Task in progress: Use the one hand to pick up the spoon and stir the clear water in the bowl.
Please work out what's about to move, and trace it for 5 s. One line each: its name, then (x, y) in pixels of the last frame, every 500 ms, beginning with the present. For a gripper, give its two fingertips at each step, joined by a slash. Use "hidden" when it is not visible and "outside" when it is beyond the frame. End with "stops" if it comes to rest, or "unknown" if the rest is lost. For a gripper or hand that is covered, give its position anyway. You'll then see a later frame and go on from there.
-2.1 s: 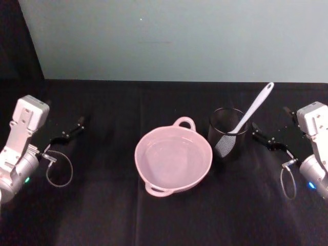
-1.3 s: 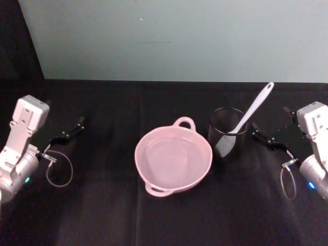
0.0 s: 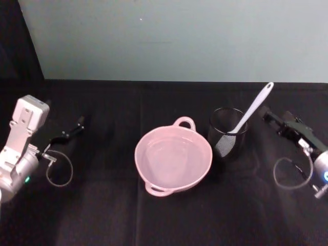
white silicone spoon: (243, 122) (243, 122) (243, 122) (243, 122) (242, 105) (241, 88) (240, 84) (232, 85) (191, 100) (170, 129) (179, 126)
robot's right gripper: (261, 109)/(283, 114) (253, 92)/(270, 102) (257, 88)/(268, 94) (261, 93)/(265, 95) (263, 70)/(266, 70) (250, 53)/(253, 52) (248, 52)/(252, 50) (248, 52)/(252, 51) (185, 71)/(188, 69) (163, 105)/(167, 102) (164, 96)/(167, 94)

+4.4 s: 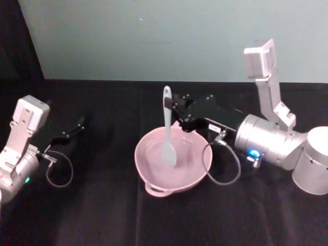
white silicone spoon: (168, 129) (177, 126) (186, 124) (176, 135) (160, 135) (171, 125) (183, 121) (177, 121) (170, 121) (176, 121) (182, 126)
robot's right gripper: (166, 102)/(169, 99) (158, 101)/(161, 99) (187, 92)/(190, 90) (171, 113)/(174, 110) (153, 110)/(156, 108) (172, 96)/(175, 94) (194, 95)/(198, 93) (166, 112)/(169, 109) (152, 105)/(155, 102) (179, 91)/(183, 89) (187, 101)/(190, 99)

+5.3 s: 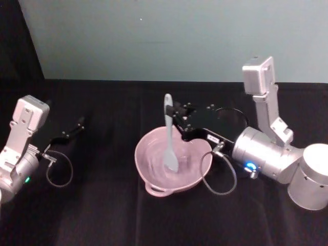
white silicone spoon: (170, 136) (156, 130) (157, 133) (159, 136) (161, 136) (166, 124) (185, 120) (183, 131) (159, 139) (167, 127) (186, 122)
robot's right gripper: (167, 110)/(170, 107) (153, 104)/(157, 101) (178, 89)/(181, 87) (186, 100)/(189, 97) (152, 113)/(156, 110) (151, 101)/(155, 98) (193, 91)/(197, 89) (189, 104)/(192, 101) (155, 116)/(158, 113) (159, 100)/(163, 98) (194, 92)/(197, 91)

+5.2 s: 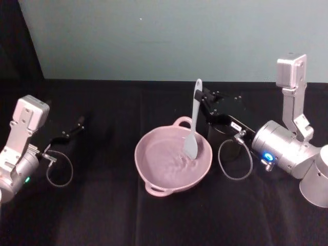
white silicone spoon: (194, 122) (172, 138) (175, 129) (178, 120) (186, 124) (160, 136) (158, 132) (173, 125) (181, 125) (172, 125) (190, 113)
robot's right gripper: (197, 95)/(200, 93) (171, 111)/(175, 109) (152, 109)/(155, 107) (171, 94)/(174, 92) (190, 97)/(194, 95) (154, 113)/(157, 111) (153, 104)/(156, 102) (178, 94)/(182, 92) (179, 108)/(182, 105) (167, 102)/(171, 100) (190, 71)/(194, 68)

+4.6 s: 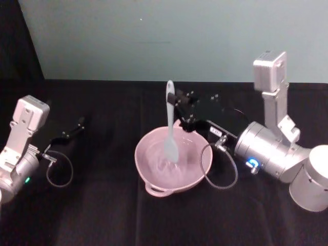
white silicone spoon: (171, 125) (194, 111) (218, 97) (234, 92) (233, 102) (234, 113) (237, 116) (240, 119) stops
robot's right gripper: (170, 96)/(173, 93) (197, 64)/(201, 62) (225, 53)/(229, 50) (239, 62)/(243, 60) (243, 76)/(247, 75) (245, 85)/(248, 85) (248, 88)/(253, 88) (253, 90)/(267, 93) (250, 108)/(272, 110) (263, 123)/(292, 117) (267, 118)/(298, 108)

